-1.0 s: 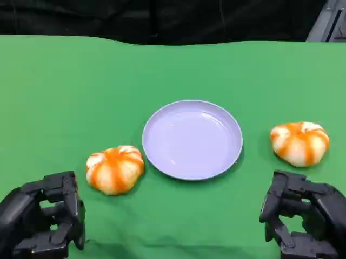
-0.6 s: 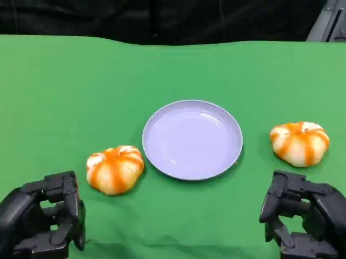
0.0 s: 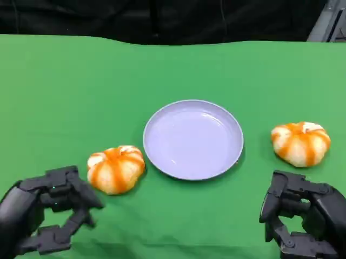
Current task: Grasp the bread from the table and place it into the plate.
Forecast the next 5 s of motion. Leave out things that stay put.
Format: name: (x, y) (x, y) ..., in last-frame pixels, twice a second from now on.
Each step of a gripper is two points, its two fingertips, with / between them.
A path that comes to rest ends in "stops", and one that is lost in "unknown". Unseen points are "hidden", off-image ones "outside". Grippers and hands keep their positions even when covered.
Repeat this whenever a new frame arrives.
orange-striped bread roll: (115, 170) (115, 170) (115, 170) (115, 170) (115, 170) (115, 169) (114, 168) (106, 165) (128, 141) (158, 112) (182, 114)
left gripper: (93, 226)/(102, 207) (123, 201)/(136, 138) (123, 203)/(131, 144) (124, 199)/(132, 145) (124, 196)/(133, 147) (127, 189)/(135, 147) (132, 182)/(136, 148) (128, 169)/(133, 157) (149, 148)/(155, 141) (176, 125)/(183, 119) (201, 126)/(206, 120)
right gripper: (268, 241)/(262, 221) (266, 243)/(259, 224) (267, 247)/(261, 228) (266, 248)/(260, 229) (265, 249)/(259, 230) (265, 249)/(258, 230) (265, 249)/(258, 230) (266, 250)/(258, 231) (266, 252)/(258, 233) (266, 253)/(258, 235) (261, 257)/(253, 238)

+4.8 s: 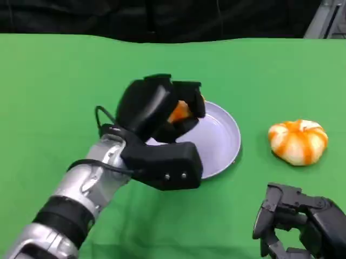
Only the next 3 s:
orange-striped bread roll: (179, 107) (187, 125) (194, 133) (197, 138) stops
left gripper: (197, 120)/(203, 115) (207, 135)/(211, 127) (202, 146)/(217, 109) (202, 148)/(220, 96) (171, 163)/(181, 127) (105, 233)/(94, 201) (84, 255)/(70, 227)
right gripper: (264, 256)/(256, 237) (258, 258)/(250, 240) (257, 258)/(249, 240) (256, 257)/(248, 239) (255, 254)/(248, 235) (264, 247)/(257, 228) (269, 246)/(261, 227)

